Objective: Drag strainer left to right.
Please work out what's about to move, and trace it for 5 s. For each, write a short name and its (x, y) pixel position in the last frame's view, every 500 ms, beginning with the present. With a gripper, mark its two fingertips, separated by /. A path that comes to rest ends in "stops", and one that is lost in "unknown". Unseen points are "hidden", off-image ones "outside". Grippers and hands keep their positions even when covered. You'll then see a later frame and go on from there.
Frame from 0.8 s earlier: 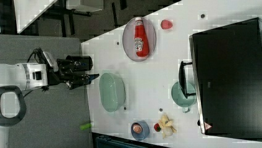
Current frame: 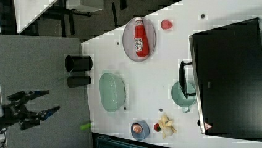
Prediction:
green oval strainer: (112, 92) (112, 92) (112, 92) (112, 92) (112, 92) (113, 92) (120, 92) (126, 92) (135, 89) (146, 86) (155, 84)
black robot gripper: (49, 92)/(60, 107) (74, 93)/(80, 107) (91, 89)/(94, 103) (103, 81)/(104, 95) (110, 82)/(111, 98) (116, 83)/(118, 100) (123, 83)/(125, 100) (130, 82)/(132, 100) (141, 79)/(142, 98) (154, 76)/(153, 96) (164, 72)/(163, 93)

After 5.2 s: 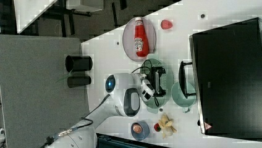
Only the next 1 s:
black robot gripper: (165, 72)/(166, 93) (168, 75)/(168, 95) (130, 67)/(136, 86)

